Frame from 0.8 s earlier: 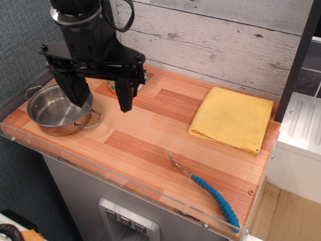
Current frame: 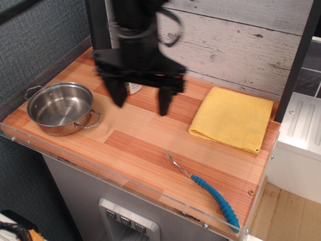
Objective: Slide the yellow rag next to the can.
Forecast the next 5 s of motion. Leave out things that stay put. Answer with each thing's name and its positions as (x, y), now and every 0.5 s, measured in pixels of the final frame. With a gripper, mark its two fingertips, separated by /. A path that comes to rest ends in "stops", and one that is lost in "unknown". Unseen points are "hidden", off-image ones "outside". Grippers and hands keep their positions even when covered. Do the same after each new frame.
yellow rag: (233, 119) (233, 119) (233, 119) (233, 120) (232, 120) (212, 115) (193, 111) (173, 106) (162, 106) (157, 109) (156, 111)
black robot gripper: (119, 106)/(163, 115) (167, 112)/(194, 117) (214, 118)/(225, 120) (233, 122)/(237, 122) (232, 124)/(237, 125) (213, 119)/(217, 120) (193, 115)/(198, 116) (174, 110)/(178, 111) (162, 110)/(167, 112) (150, 104)/(166, 112) (140, 93)/(168, 106)

